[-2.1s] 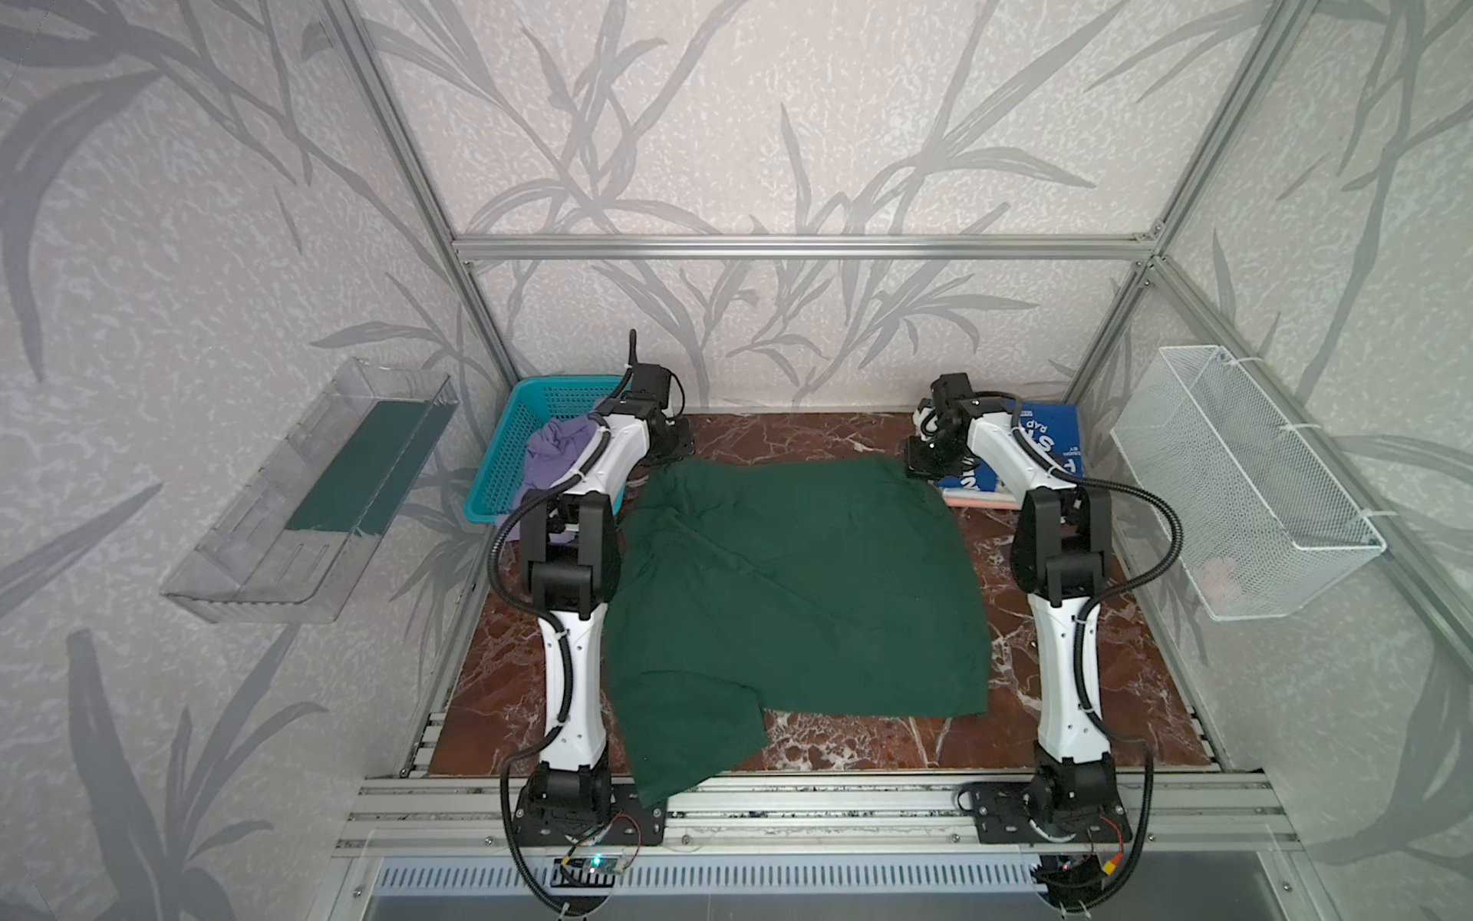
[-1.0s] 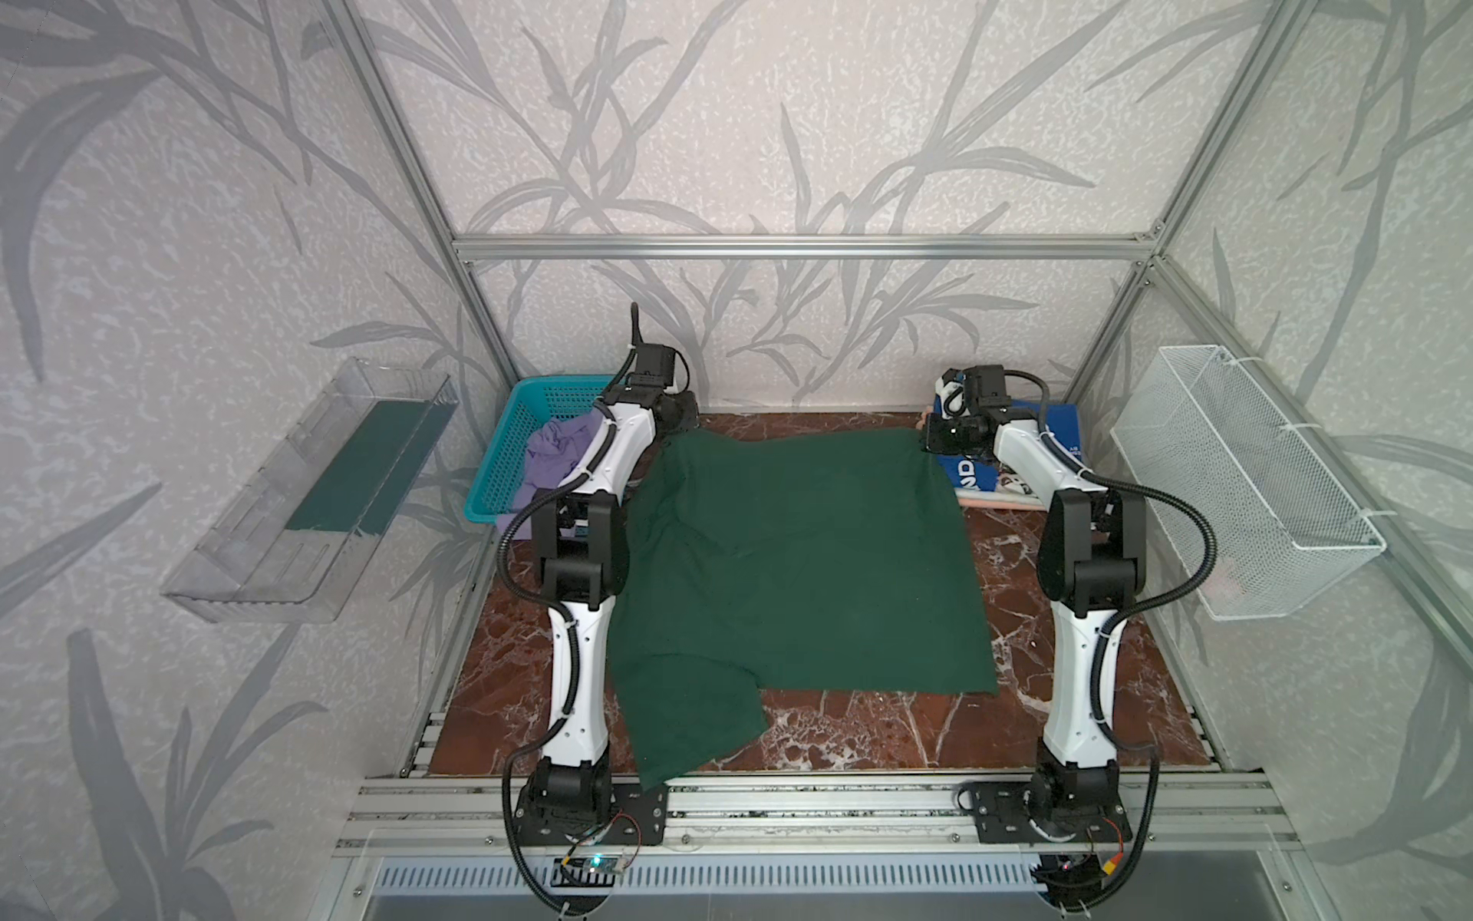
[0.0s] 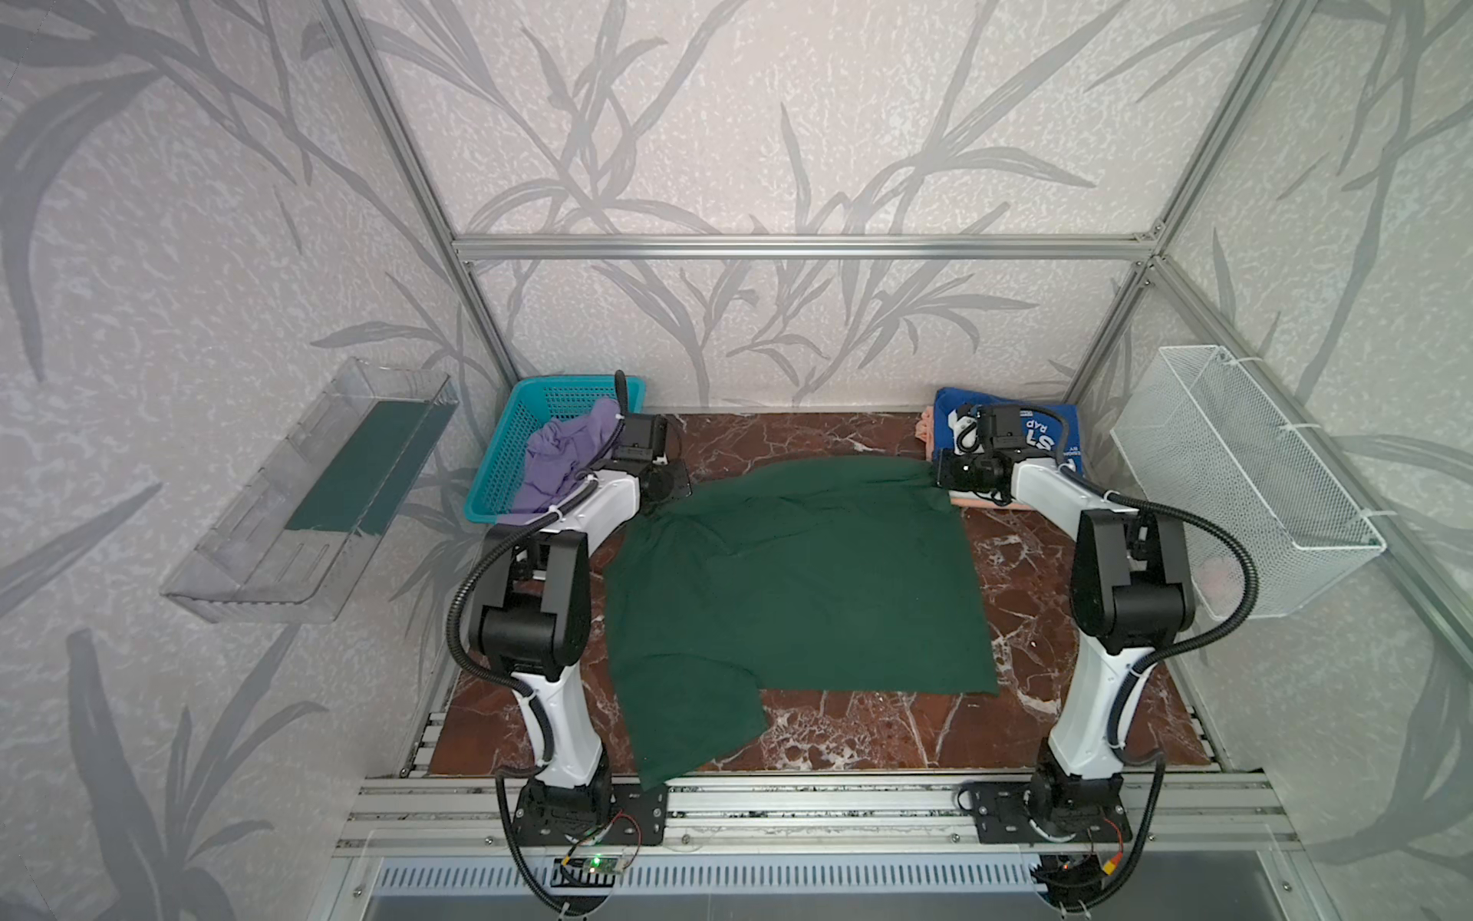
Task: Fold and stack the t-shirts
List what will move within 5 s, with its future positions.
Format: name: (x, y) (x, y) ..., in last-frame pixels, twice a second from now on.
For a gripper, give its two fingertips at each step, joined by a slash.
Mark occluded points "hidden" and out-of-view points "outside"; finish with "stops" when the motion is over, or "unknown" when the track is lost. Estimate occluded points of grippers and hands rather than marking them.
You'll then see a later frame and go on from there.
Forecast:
robot's left gripper: (672, 484)/(673, 484) (672, 493)/(674, 492) (676, 464)/(677, 463) (676, 470)/(677, 470) (669, 508)/(671, 507) (655, 552)/(676, 543) (644, 555)/(673, 543) (695, 502)/(726, 493) (722, 514)/(736, 512) (727, 515)/(729, 515) (718, 549)/(722, 549)
robot's right gripper: (931, 471)/(933, 471) (932, 482)/(935, 483) (923, 426)/(925, 426) (924, 456)/(926, 456) (930, 476)/(932, 476) (934, 492)/(961, 492) (925, 477)/(956, 480) (909, 518)/(940, 523) (913, 542)/(944, 549) (915, 542)/(946, 549) (927, 547)/(960, 553)

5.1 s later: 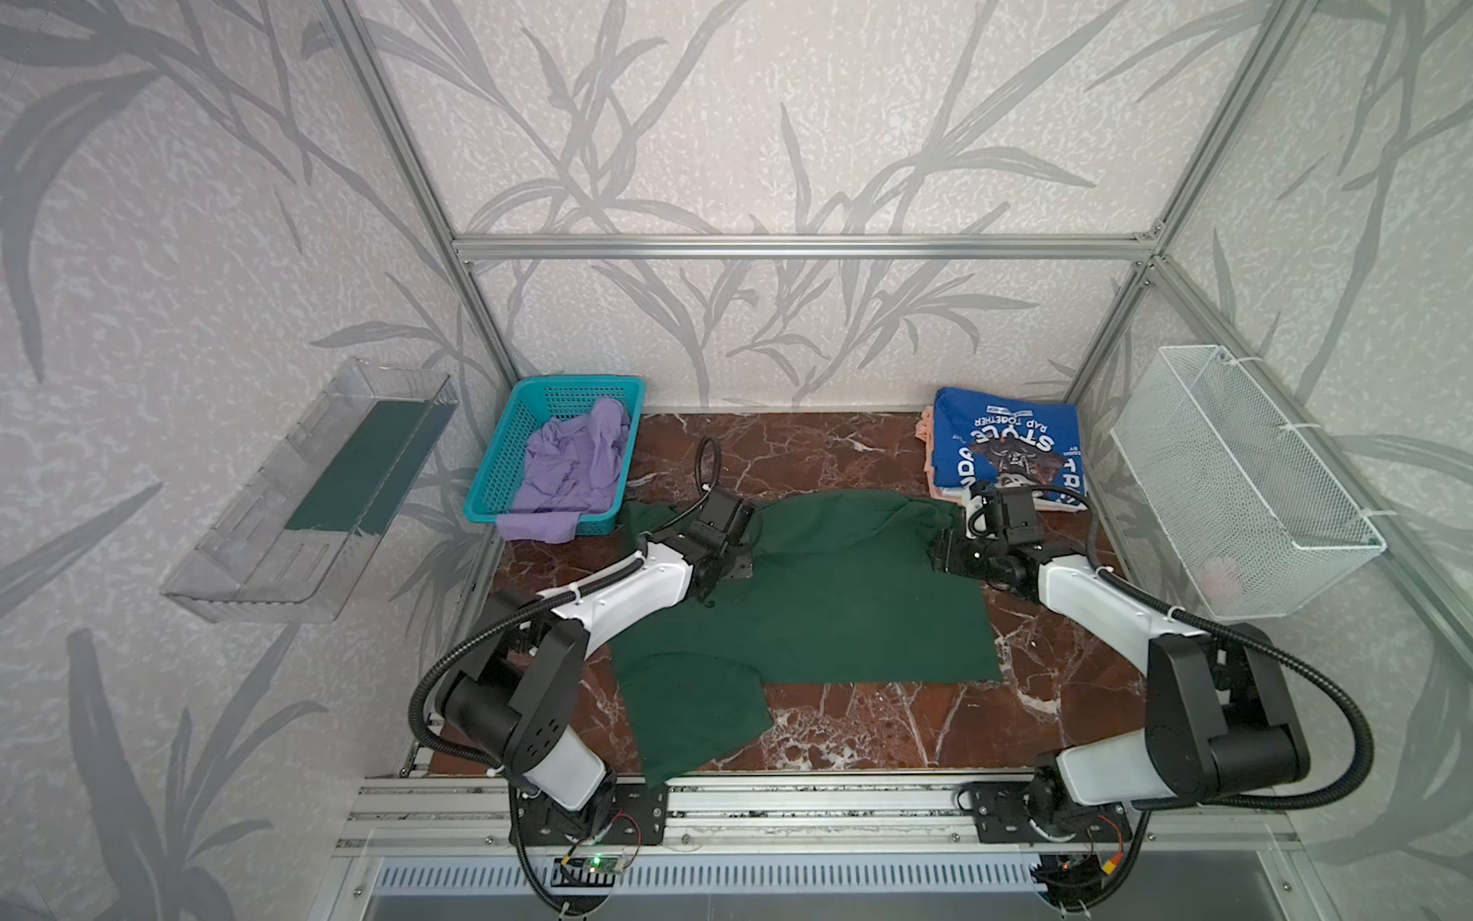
robot's left gripper: (723, 556)/(732, 555) (704, 556)/(733, 552) (639, 568)/(669, 557) (655, 557)/(662, 554) (643, 556)/(644, 556) (643, 556)/(644, 555) (649, 557)/(650, 556) stops
robot's right gripper: (928, 549)/(962, 555) (925, 547)/(959, 553) (918, 515)/(952, 524) (926, 524)/(944, 528) (936, 512)/(941, 512) (918, 472)/(922, 471) (918, 481)/(925, 479) (948, 488)/(983, 486) (931, 473)/(965, 485) (919, 478)/(944, 489) (934, 491)/(944, 494)

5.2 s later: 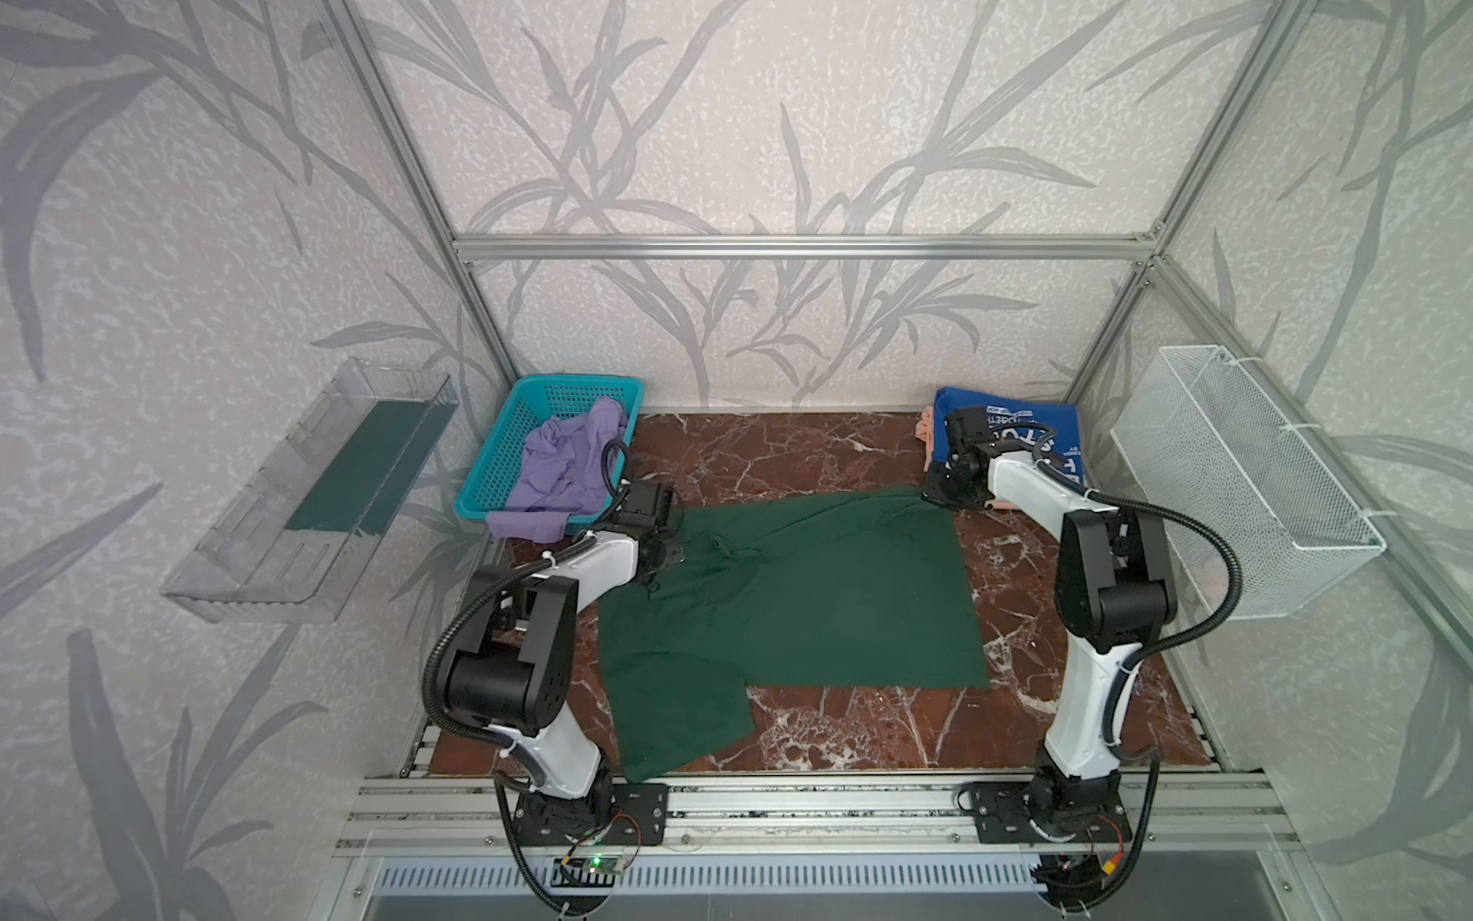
robot's right gripper: (939, 497)/(941, 497) (949, 516)/(950, 516) (943, 548)/(956, 552) (934, 543)/(956, 551) (924, 506)/(951, 515) (925, 509)/(941, 514) (931, 515)/(932, 515) (940, 513)/(941, 513) (950, 503)/(951, 504) (938, 503)/(966, 515) (942, 525)/(973, 540)

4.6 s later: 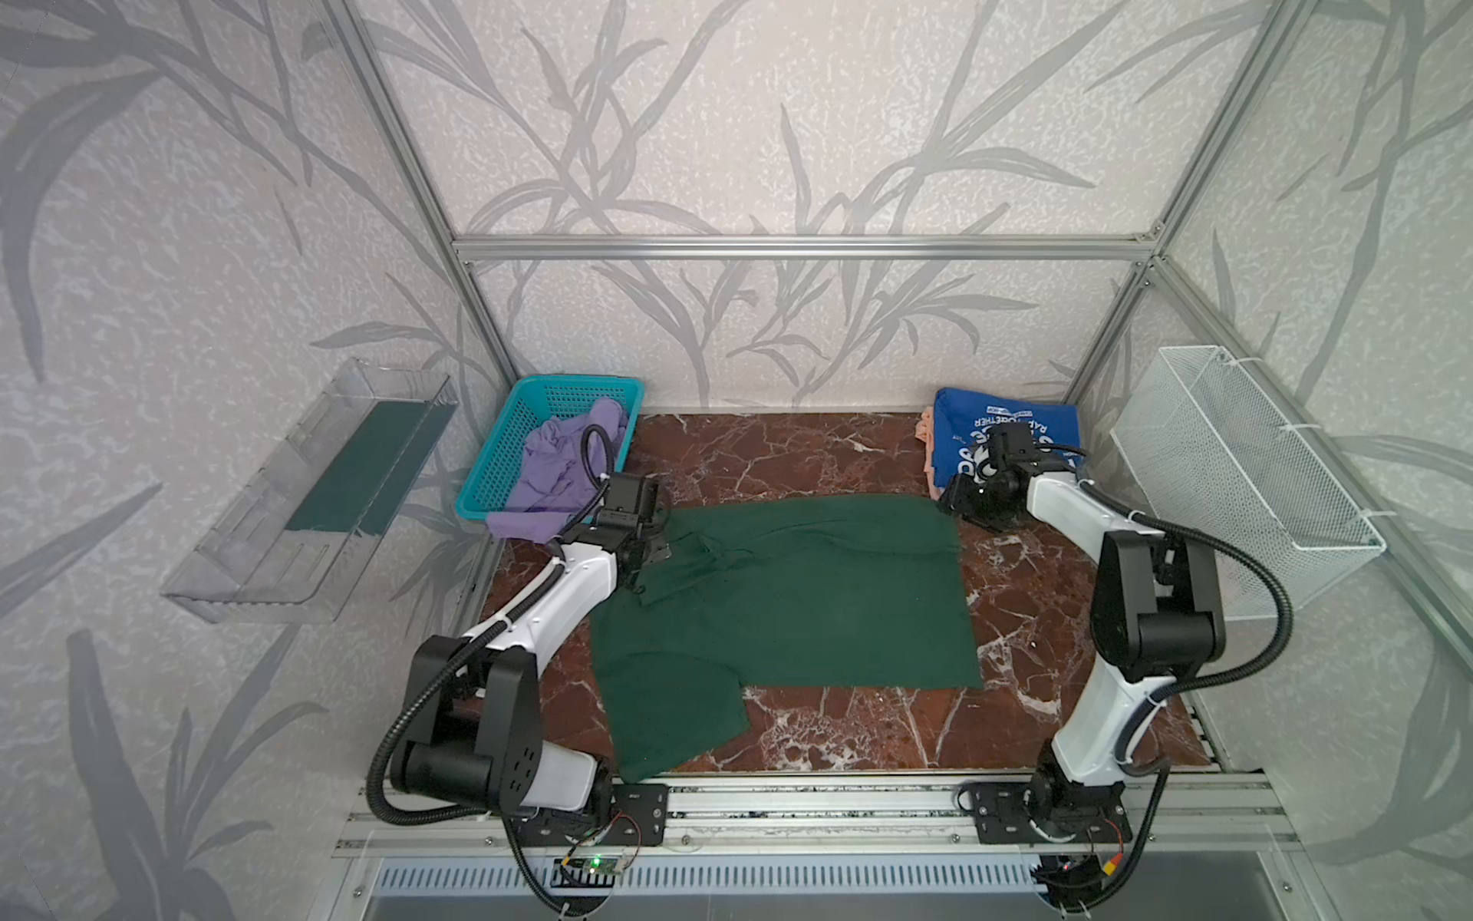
robot's left gripper: (629, 550)/(647, 543) (664, 552)/(688, 545) (692, 551)/(714, 547) (710, 548)/(714, 548) (725, 585)/(739, 583) (652, 561)/(678, 552) (654, 560)/(676, 552) (671, 564)/(672, 563) (670, 587)/(671, 587) (674, 613)/(681, 611) (639, 635)/(668, 625)
robot's right gripper: (938, 503)/(968, 517) (942, 530)/(973, 545) (944, 546)/(975, 561) (949, 549)/(980, 564) (951, 554)/(979, 569) (923, 565)/(951, 578) (878, 576)/(905, 584) (881, 577)/(907, 586) (882, 577)/(908, 586) (882, 583)/(908, 591) (900, 582)/(939, 591)

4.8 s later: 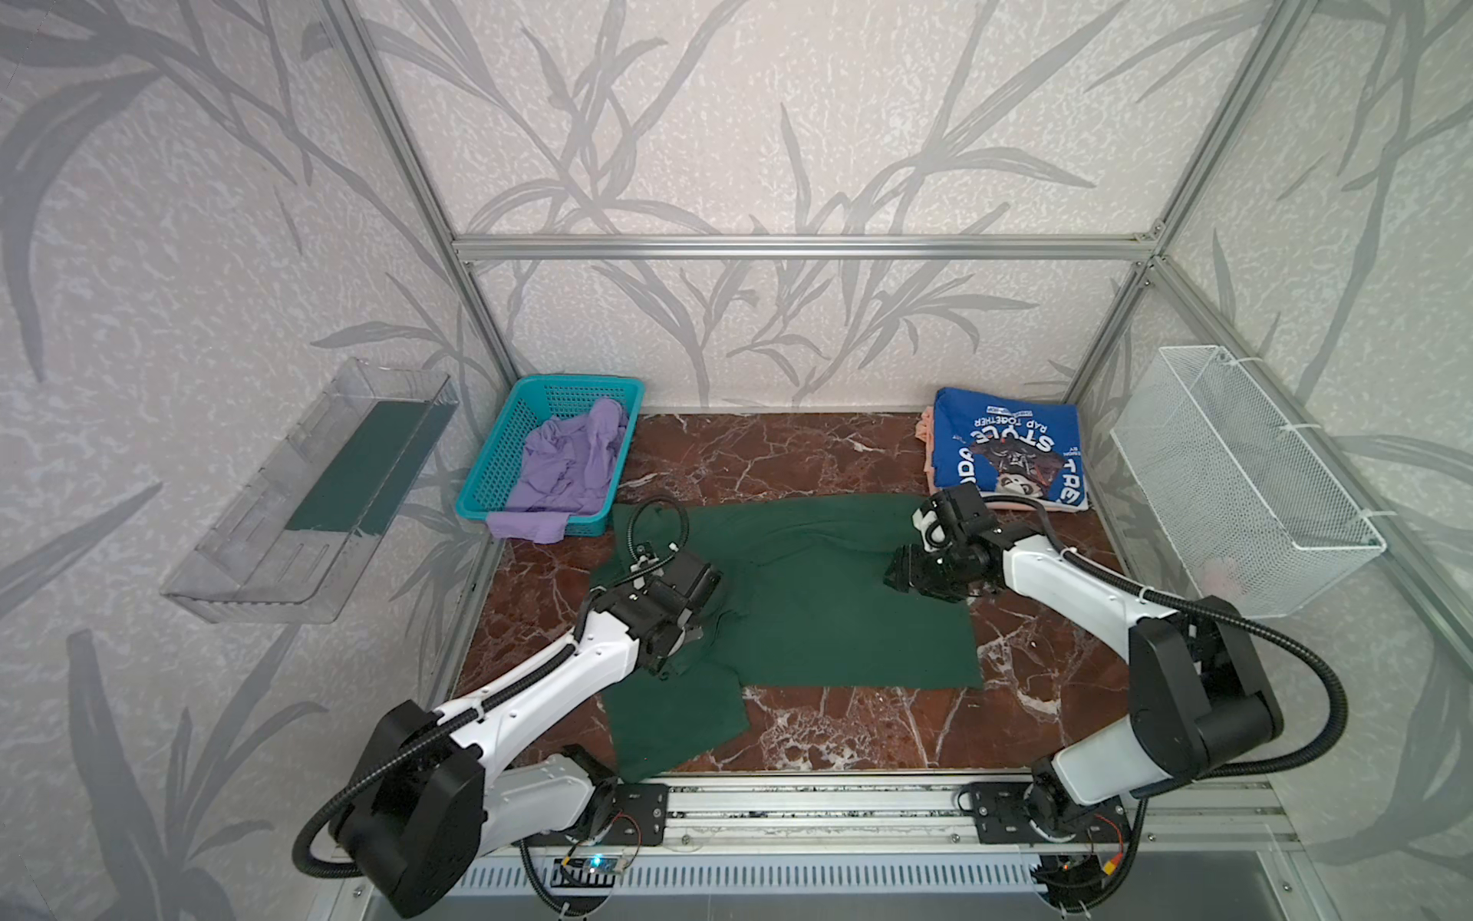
dark green t-shirt: (769, 608) (769, 608) (769, 608) (769, 608) (770, 607) (771, 606) (772, 600) (777, 583) (781, 568) stops
robot's left gripper: (652, 625)/(673, 618) (641, 653)/(679, 642) (653, 701)/(696, 696) (668, 718)/(698, 716) (691, 705)/(692, 705) (693, 706)/(693, 706) (682, 698)/(682, 698) (684, 636)/(685, 636) (686, 592)/(687, 592) (692, 567)/(693, 567) (670, 527)/(699, 522)
robot's right gripper: (885, 580)/(917, 587) (929, 607)/(973, 617) (943, 672)/(991, 689) (941, 681)/(988, 700) (948, 675)/(968, 683) (959, 673)/(962, 674) (962, 661)/(965, 662) (959, 624)/(962, 624) (958, 603)/(961, 604) (951, 588)/(954, 589) (936, 580)/(974, 588)

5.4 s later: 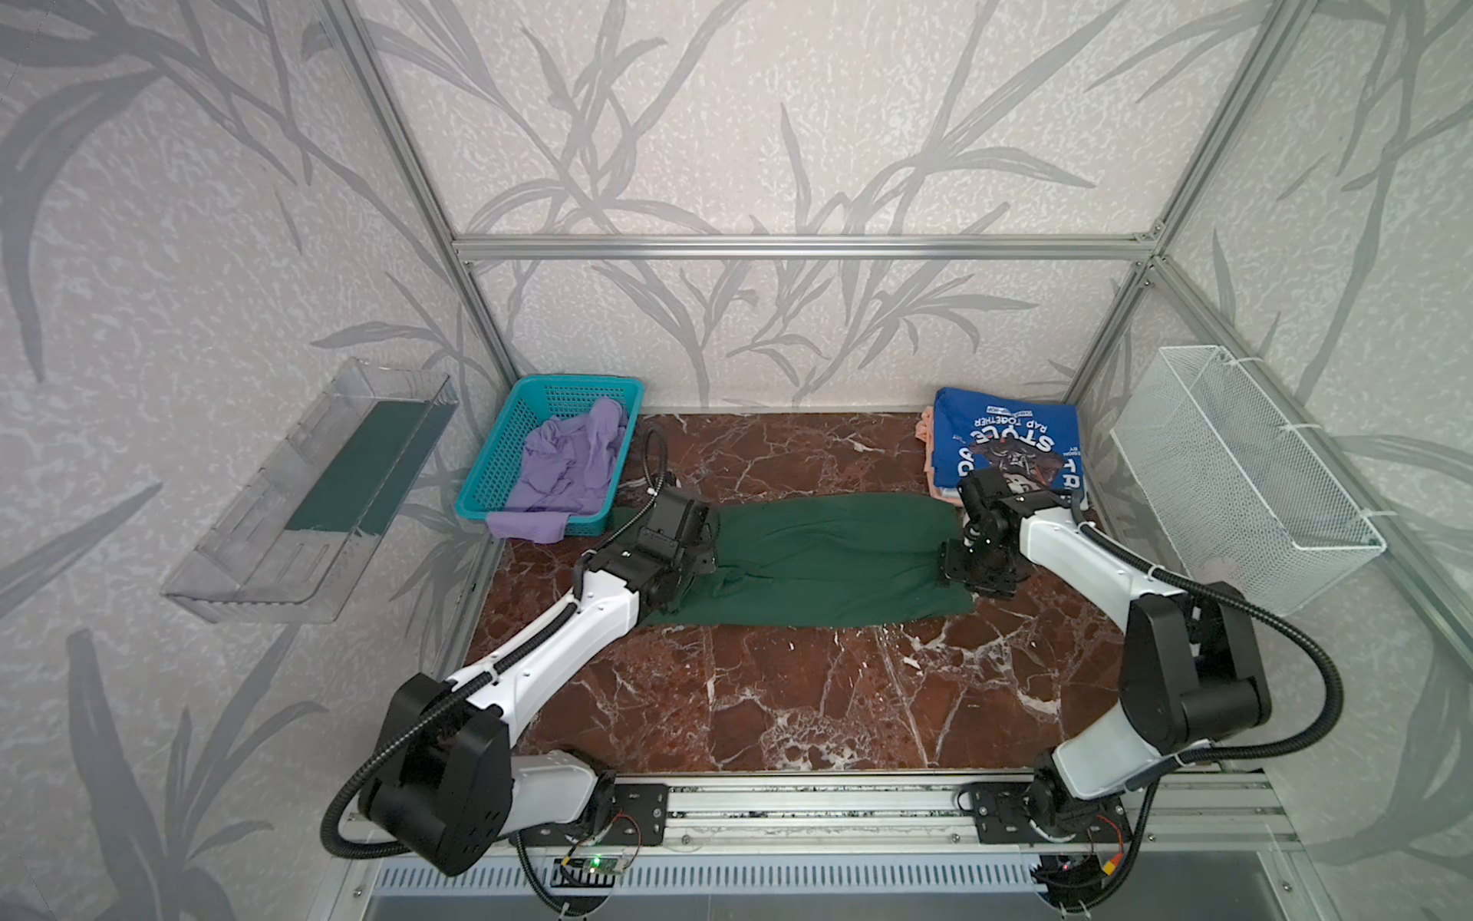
robot's left gripper: (672, 546)/(707, 539) (678, 587)/(710, 583) (693, 569)/(695, 569) (687, 537)/(691, 537) (655, 504)/(689, 503) (679, 537)/(714, 532) (713, 532)/(739, 529) (729, 539)/(741, 538) (746, 535)/(746, 535) (755, 531)/(772, 533) (668, 524)/(724, 522)
robot's right gripper: (938, 583)/(979, 592) (924, 585)/(969, 600) (922, 589)/(966, 604) (919, 593)/(963, 607) (920, 597)/(964, 611) (917, 599)/(969, 616) (917, 604)/(969, 621) (917, 604)/(969, 621) (917, 604)/(968, 621) (919, 604)/(972, 620) (902, 568)/(957, 576)

